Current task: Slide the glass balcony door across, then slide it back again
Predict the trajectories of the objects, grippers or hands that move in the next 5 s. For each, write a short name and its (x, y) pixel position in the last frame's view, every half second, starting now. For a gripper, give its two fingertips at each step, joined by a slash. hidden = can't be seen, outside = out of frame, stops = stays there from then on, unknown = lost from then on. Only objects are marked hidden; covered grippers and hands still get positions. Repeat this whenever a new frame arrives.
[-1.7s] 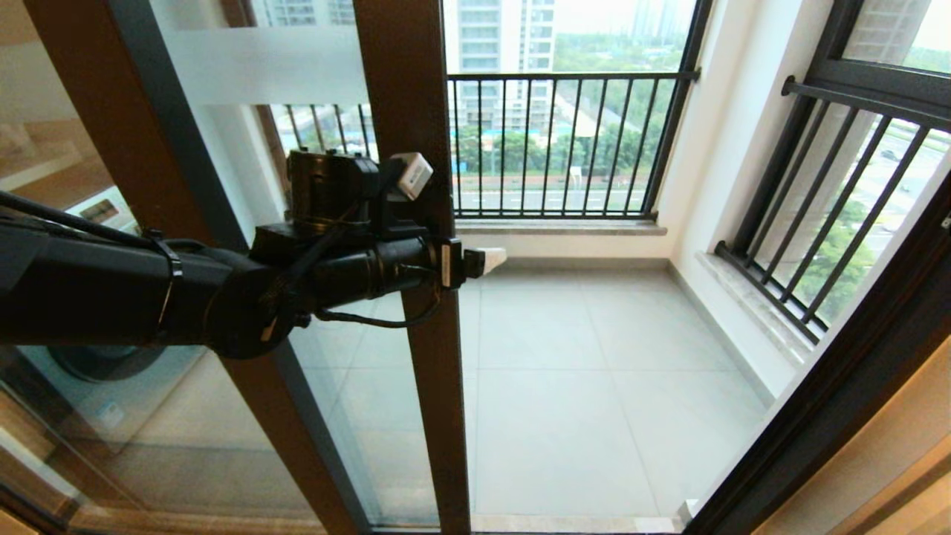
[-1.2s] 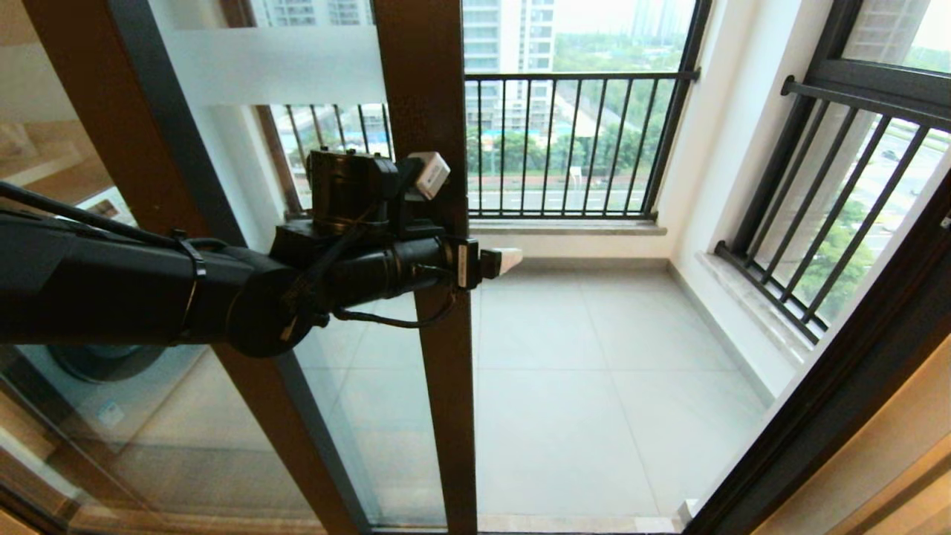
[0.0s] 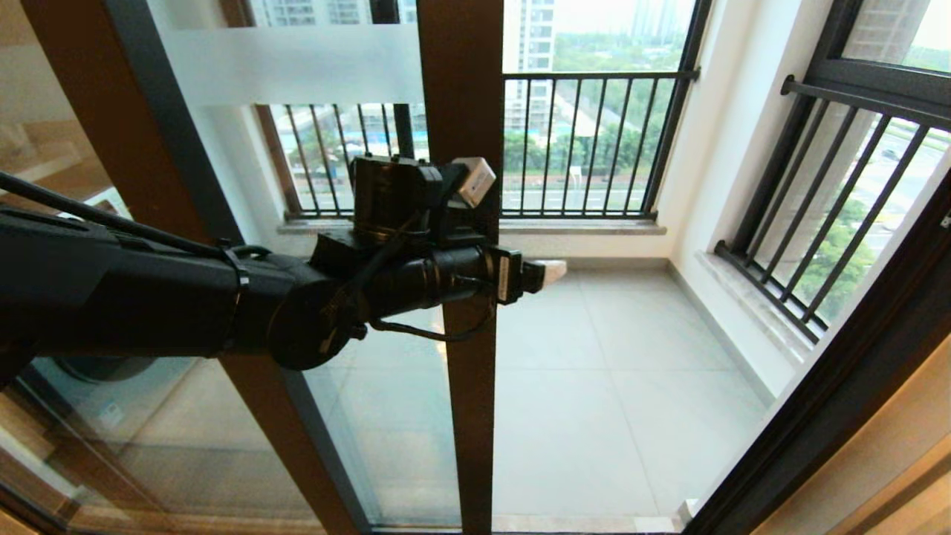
robot's left gripper: (503, 237)/(574, 253) (512, 242)/(587, 261) (476, 239)/(557, 261) (195, 250)/(223, 254) outside outside outside outside outside outside outside

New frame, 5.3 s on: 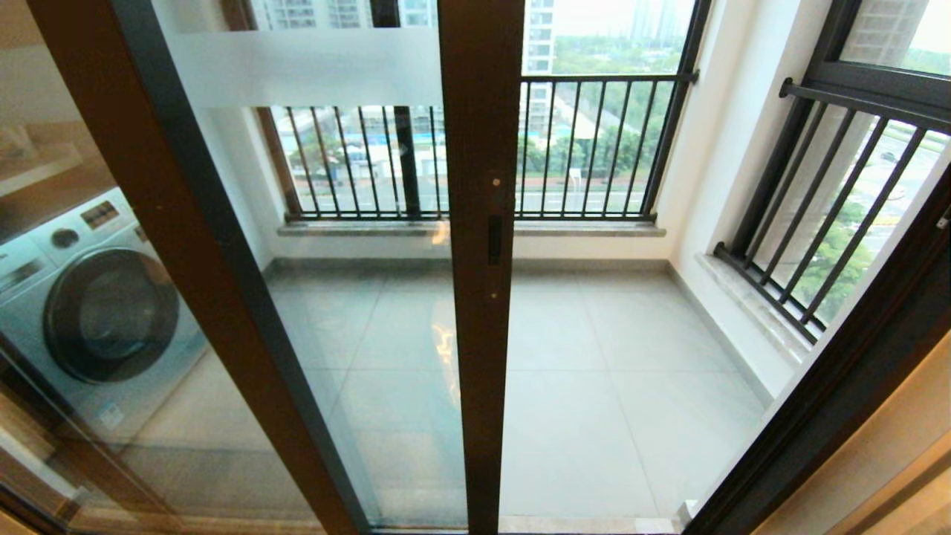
robot's right gripper: outside outside outside outside outside outside outside (646, 217)/(649, 217) (562, 221)/(565, 221) (517, 238)/(520, 238) (513, 229)/(516, 228)

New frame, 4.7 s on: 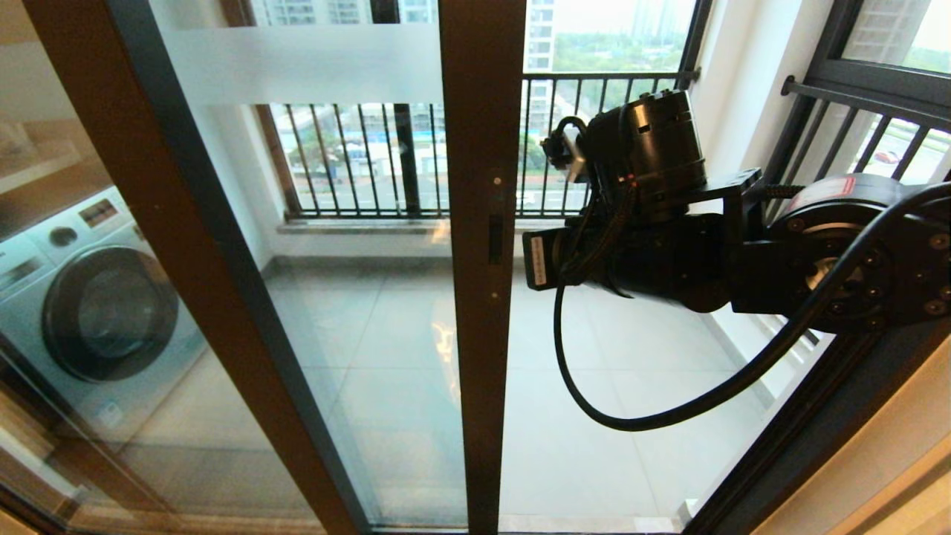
robot's right gripper: (513, 238)/(516, 237) (503, 223)/(506, 223) (500, 224)/(503, 224) (489, 227)/(492, 227) (502, 231)/(505, 231) (512, 225)/(515, 225) (512, 230)/(515, 229) (518, 231)/(520, 230) (528, 228)/(531, 228) (535, 228)/(537, 228) (542, 227)/(545, 226)

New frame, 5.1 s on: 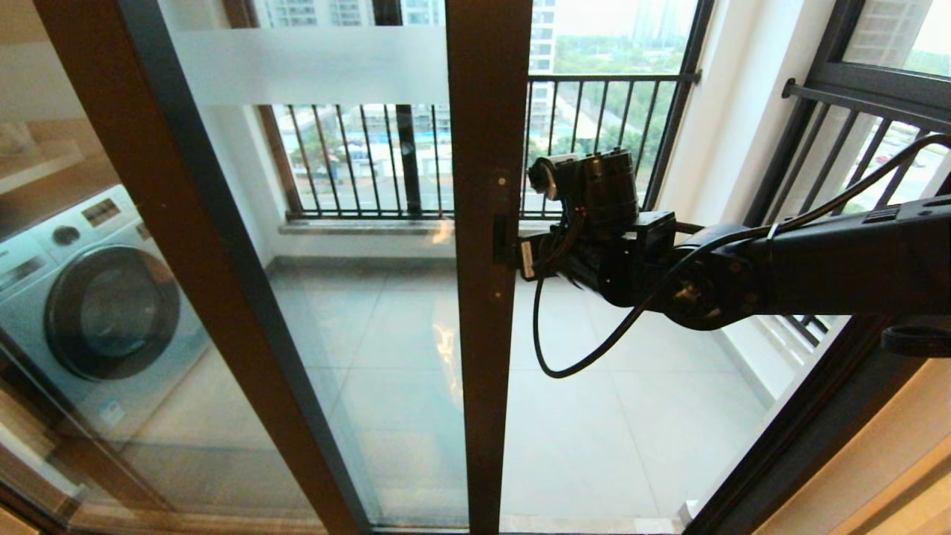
brown-framed sliding glass door: (263, 259) (270, 257) (284, 256) (289, 255) (293, 254) (293, 254) (293, 254) (293, 254) (295, 254) (300, 254) (309, 253)
robot's right gripper: (543, 226)/(546, 226) (551, 223)/(554, 222) (565, 218)/(568, 218) (579, 220)/(582, 219) (580, 218)/(583, 218) (562, 226)/(565, 225) (570, 230)/(573, 230) (577, 229)/(580, 229) (587, 227)/(590, 226) (598, 226)/(601, 225) (612, 227)/(615, 226)

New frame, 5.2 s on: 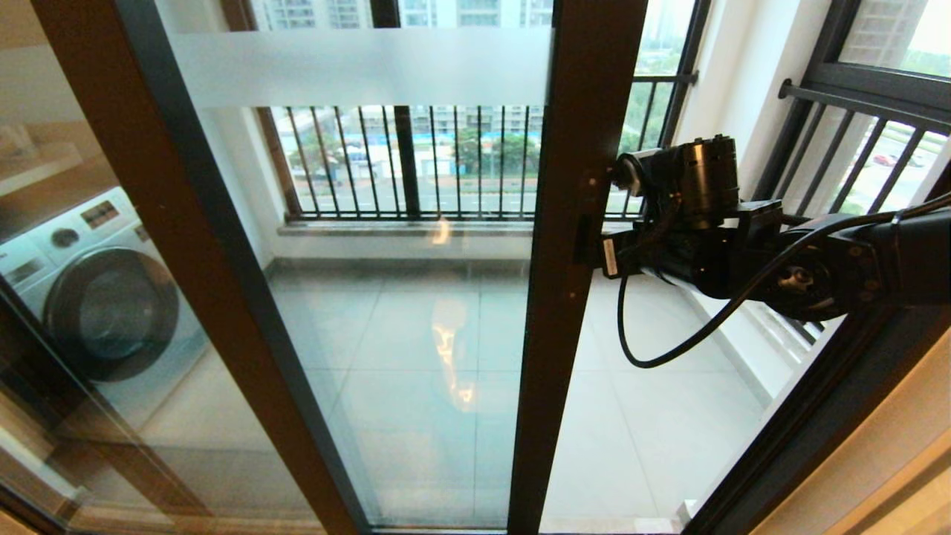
brown-framed sliding glass door: (314, 253) (319, 253) (321, 253) (323, 253) (328, 251) (341, 250) (348, 250) (349, 250) (352, 250) (361, 248) (375, 248)
robot's right gripper: (616, 226)/(618, 225) (622, 221)/(625, 220) (626, 221)/(629, 221) (637, 221)/(640, 221) (648, 222)/(651, 222) (660, 225)/(663, 224) (662, 224)/(665, 224) (665, 227)/(668, 227) (681, 226)/(684, 226) (697, 223)/(700, 223) (710, 216)/(713, 216)

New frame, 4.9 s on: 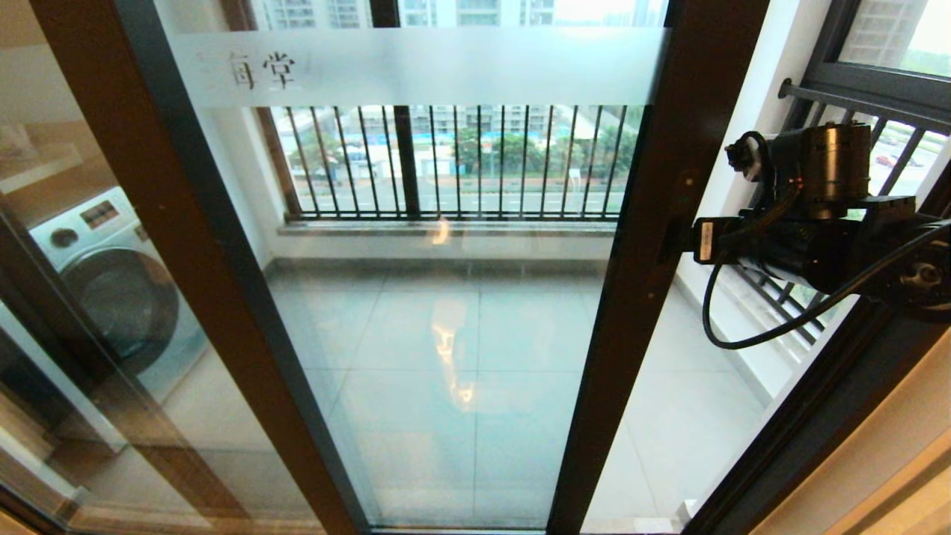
brown-framed sliding glass door: (374, 248) (378, 246) (380, 245) (386, 245) (399, 245) (410, 245) (418, 245) (433, 245) (451, 244) stops
robot's right gripper: (709, 218)/(712, 218) (715, 222)/(718, 222) (717, 227)/(720, 227) (734, 223)/(737, 223) (747, 221)/(750, 221) (769, 217)/(772, 217) (783, 218)/(786, 217) (807, 217)/(811, 217) (817, 222)/(820, 221) (825, 221)/(829, 221) (834, 225)/(838, 225)

